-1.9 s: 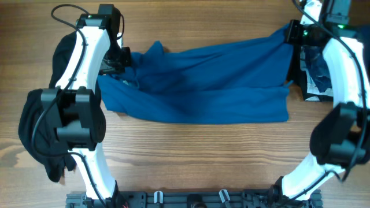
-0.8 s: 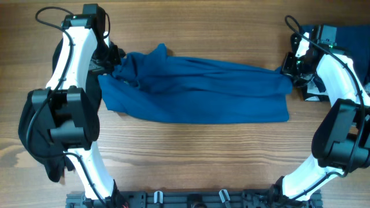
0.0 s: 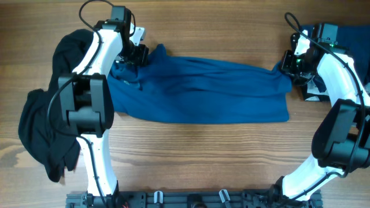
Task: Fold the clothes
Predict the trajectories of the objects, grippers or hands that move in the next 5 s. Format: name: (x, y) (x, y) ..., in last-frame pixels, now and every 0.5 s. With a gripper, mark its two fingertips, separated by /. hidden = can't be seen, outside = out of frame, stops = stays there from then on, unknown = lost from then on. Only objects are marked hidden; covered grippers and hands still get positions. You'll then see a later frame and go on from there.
blue polo shirt: (193, 90) (196, 86) (200, 69) (205, 65) (207, 74) (207, 79) (206, 79) (205, 79) stops
robot's left gripper: (133, 60)/(147, 62) (134, 52)/(134, 52) outside (119, 13)/(119, 13) (129, 51)/(129, 51) (130, 80)/(136, 80) (121, 77)/(148, 79) (123, 71)/(150, 72) (107, 73)/(134, 71) (104, 73)/(130, 70) (104, 71)/(130, 68)
robot's right gripper: (278, 67)/(283, 69) (282, 59)/(282, 59) (300, 10)/(301, 10) (297, 17)/(297, 17) (307, 36)/(307, 36) (287, 61)/(297, 64) (284, 61)/(302, 67) (282, 74)/(298, 78) (271, 78)/(285, 80) (271, 79)/(281, 81) (264, 71)/(287, 74)

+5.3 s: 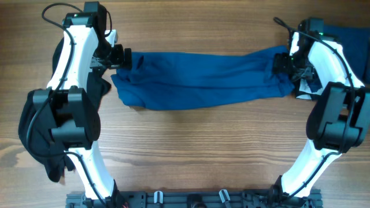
blue polo shirt: (203, 79) (203, 79) (203, 79) (203, 79) (203, 79) (203, 80) (191, 80) (182, 81) (179, 81) stops
robot's left gripper: (104, 71)/(130, 68) (104, 71)/(130, 68) (104, 70)/(131, 67) (104, 70)/(131, 67) (104, 69)/(131, 67) (104, 69)/(131, 67) (104, 69)/(131, 67) (104, 69)/(131, 67) (104, 69)/(130, 67) (88, 68)/(113, 60) (110, 77)/(129, 71)
robot's right gripper: (274, 72)/(298, 76) (288, 73)/(311, 81) (276, 60)/(297, 65) (274, 67)/(294, 70) (279, 76)/(284, 77) (287, 73)/(288, 73) (251, 72)/(251, 72) (206, 73)/(207, 72) (194, 75)/(210, 71) (213, 72)/(234, 68) (214, 75)/(236, 70)

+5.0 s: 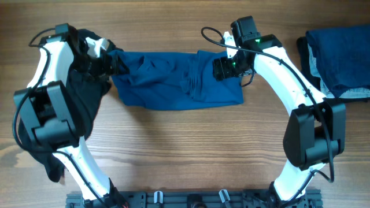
blue polo shirt: (179, 80) (179, 80) (179, 79) (183, 76) (198, 79) (202, 80) (201, 80) (201, 80) (200, 79) (205, 77) (210, 75)
robot's left gripper: (110, 77)/(129, 71) (127, 73)/(131, 72) (125, 67)/(125, 67) (166, 52)/(166, 52) (208, 55)/(209, 56) (213, 57)/(235, 67) (155, 41)/(180, 40) (146, 45)/(173, 44) (144, 47)/(171, 45) stops
robot's right gripper: (214, 75)/(236, 70) (214, 75)/(236, 70) (214, 75)/(237, 71) (226, 71)/(246, 72) (273, 42)/(297, 44) (287, 42)/(311, 46) (246, 60)/(260, 64) (224, 70)/(235, 73) (222, 72)/(231, 73) (231, 65)/(231, 65) (228, 59)/(245, 60)

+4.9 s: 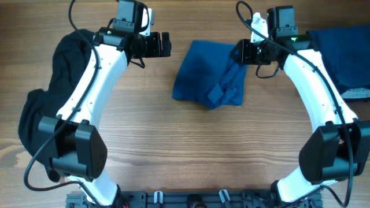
robot's right gripper: (230, 54)/(240, 55) (232, 81)/(243, 82) (212, 92)/(221, 92) (219, 89)/(219, 89) (221, 62)/(221, 62) (206, 72)/(220, 67) (225, 86)/(231, 87) (231, 80)/(239, 82) (234, 82)/(237, 83) (238, 66)/(238, 66) (226, 55)/(226, 55)

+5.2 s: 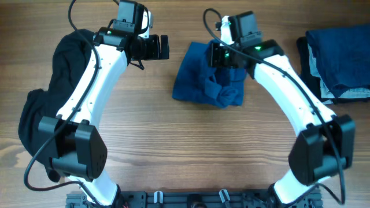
robot's right gripper: (207, 57)/(208, 57) (203, 68)/(215, 69) (198, 75)/(215, 70) (221, 68)/(239, 70) (233, 87)/(244, 89) (226, 75)/(235, 76) (218, 77)/(227, 77) (221, 78)/(221, 78) (243, 76)/(243, 76) (236, 77)/(248, 79) (228, 78)/(248, 79)

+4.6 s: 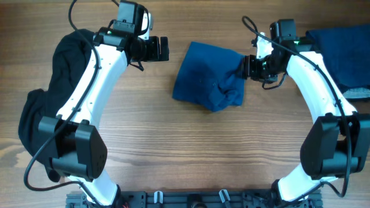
blue polo shirt: (210, 76) (210, 76) (203, 76) (210, 74) (226, 67) (266, 39) (314, 24) (345, 16) (348, 31) (348, 45) (348, 47)
robot's left gripper: (140, 53)/(167, 52) (138, 53)/(166, 52) (138, 53)/(166, 52) (138, 53)/(165, 52) (138, 52)/(165, 51) (138, 51)/(165, 50) (138, 50)/(165, 49) (138, 50)/(165, 48) (138, 48)/(166, 46) (139, 44)/(166, 42) (139, 44)/(166, 42)
robot's right gripper: (235, 74)/(251, 77) (226, 79)/(245, 80) (220, 82)/(227, 82) (235, 79)/(235, 79) (246, 79)/(246, 79) (278, 36)/(278, 35) (351, 6)/(352, 6) outside (367, 21)/(368, 22) (367, 64)/(369, 81) outside

